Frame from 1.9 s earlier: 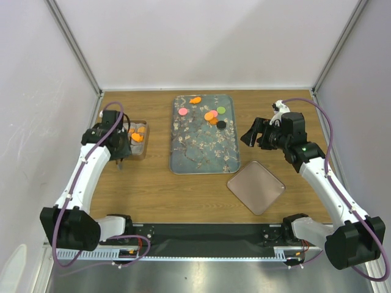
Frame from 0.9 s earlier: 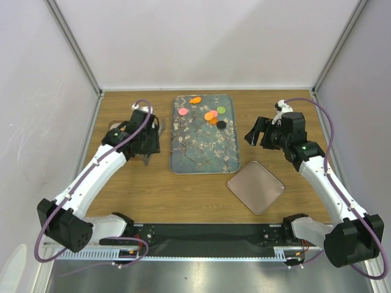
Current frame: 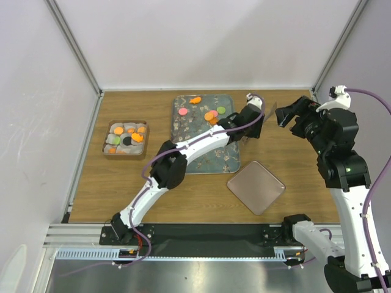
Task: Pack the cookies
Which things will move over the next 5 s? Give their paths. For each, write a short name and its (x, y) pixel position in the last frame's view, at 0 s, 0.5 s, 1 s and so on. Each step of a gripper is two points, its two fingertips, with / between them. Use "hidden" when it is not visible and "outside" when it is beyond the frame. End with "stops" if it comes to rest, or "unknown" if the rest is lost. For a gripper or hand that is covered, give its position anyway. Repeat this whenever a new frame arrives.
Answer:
metal tongs: (255, 122) (259, 127) (261, 129) (264, 132) stops
robot's left gripper: (250, 129)/(259, 131) (254, 133)/(264, 136) (255, 131)/(267, 134) (256, 131)/(268, 134) (255, 117)/(268, 120) (225, 138)/(237, 140) (202, 153)/(213, 156) (194, 161)/(205, 164) (197, 163)/(208, 167) stops
robot's right gripper: (278, 109)/(297, 117) (275, 119)/(294, 127) (275, 120)/(294, 128) (276, 121)/(294, 129) (277, 128)/(297, 137) (272, 164)/(287, 176) (269, 185)/(279, 196) (273, 192)/(282, 203) (278, 197)/(280, 199) stops

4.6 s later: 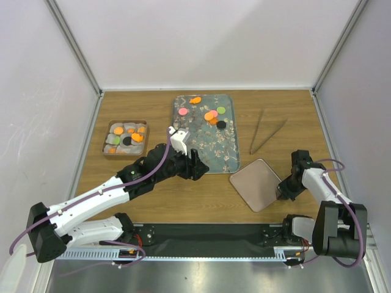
rose-gold square tin lid: (258, 185) (257, 185) (259, 183) (260, 178) (241, 170) (228, 164) (224, 165) (224, 165) (217, 156) (208, 146) (205, 142)
robot's left gripper: (197, 164)/(208, 168) (198, 165)/(209, 169) (200, 167)/(211, 171) (201, 169)/(213, 174) (201, 163)/(214, 168) (211, 164)/(220, 166) (211, 163)/(218, 164) (210, 165)/(212, 165) (203, 158)/(204, 158) (197, 146)/(198, 146) (192, 145)/(193, 144)
robot's right gripper: (279, 198)/(279, 198) (279, 197)/(279, 197) (283, 192)/(283, 192) (286, 187)/(286, 187) (268, 176)/(268, 176) (254, 165)/(254, 165) (249, 161)/(249, 161) (248, 160)/(248, 160) (240, 148)/(254, 146) (205, 161)/(218, 150) (199, 165)/(210, 152)

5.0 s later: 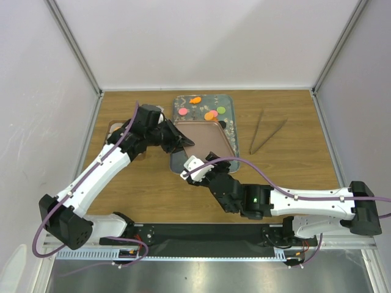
rose-gold square tin lid: (205, 142) (206, 141) (207, 139) (207, 137) (200, 123) (167, 110) (142, 105) (134, 117) (134, 118) (138, 125) (140, 129)
square tin of cookies: (126, 140) (126, 140) (126, 140) (126, 140) (126, 140) (126, 140) (126, 140) (126, 140) (126, 140) (131, 140) (137, 140)
robot's left gripper: (192, 145)/(193, 144) (192, 144)/(193, 143) (192, 144)/(196, 139) (178, 137)/(186, 124) (148, 116)/(155, 103) (97, 117)/(112, 103) (89, 127)/(101, 114) (90, 124)/(98, 113) (101, 134)/(102, 131) (108, 140)/(108, 140) (115, 142)/(115, 141)
robot's right gripper: (200, 164)/(211, 152) (202, 156)/(209, 148) (203, 153)/(205, 151) (205, 150)/(207, 148) (206, 134)/(209, 133) (173, 103)/(174, 103) (151, 96)/(151, 97) (146, 108)/(147, 109) (147, 110)/(147, 111) (148, 114)/(148, 115) (151, 121)/(151, 122)

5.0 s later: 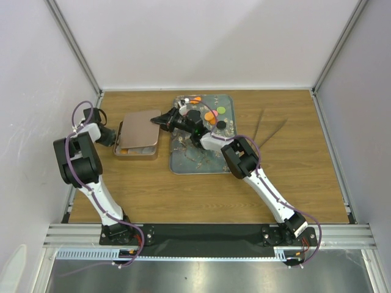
rose-gold square tin lid: (140, 129) (141, 130) (139, 128) (131, 126) (131, 131) (133, 133) (135, 134) (138, 136) stops
robot's left gripper: (115, 142)/(115, 141) (115, 140)/(115, 139) (106, 131)/(107, 131) (104, 131)/(105, 129) (103, 132)/(105, 127) (105, 132)/(108, 125) (108, 131)/(111, 124) (111, 132)/(115, 125) (113, 132)/(117, 125) (116, 132)/(120, 126) (118, 132)/(122, 125)
robot's right gripper: (151, 121)/(151, 122) (154, 121)/(154, 122) (152, 119)/(152, 120) (143, 117)/(143, 118) (143, 122)/(143, 123) (144, 124)/(144, 125) (148, 126)/(148, 127) (151, 126)/(152, 128) (156, 126)/(157, 130) (164, 125)/(165, 130) (161, 126)/(166, 133)

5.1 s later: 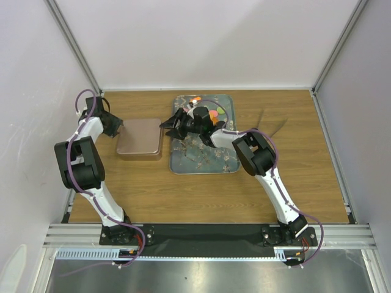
robot's right gripper: (161, 126)/(166, 134) (155, 130)/(163, 135) (153, 130)/(162, 135) (153, 134)/(163, 138) (155, 137)/(163, 141) (155, 138)/(161, 140) (151, 141)/(159, 144) (157, 117)/(166, 122) (154, 129)/(163, 132) (157, 128)/(160, 129) (156, 125)/(164, 128)

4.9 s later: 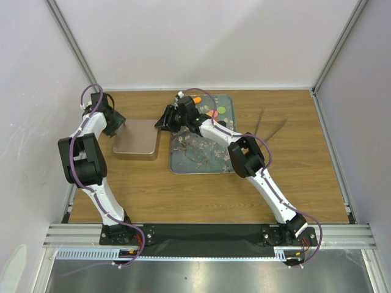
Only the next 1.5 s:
robot's left gripper: (116, 133)/(123, 124) (110, 113)/(120, 102) (147, 116)/(162, 111) (142, 137)/(159, 138)
robot's right gripper: (156, 126)/(163, 129) (167, 107)/(178, 110) (221, 103)/(239, 106) (247, 121)/(267, 125)

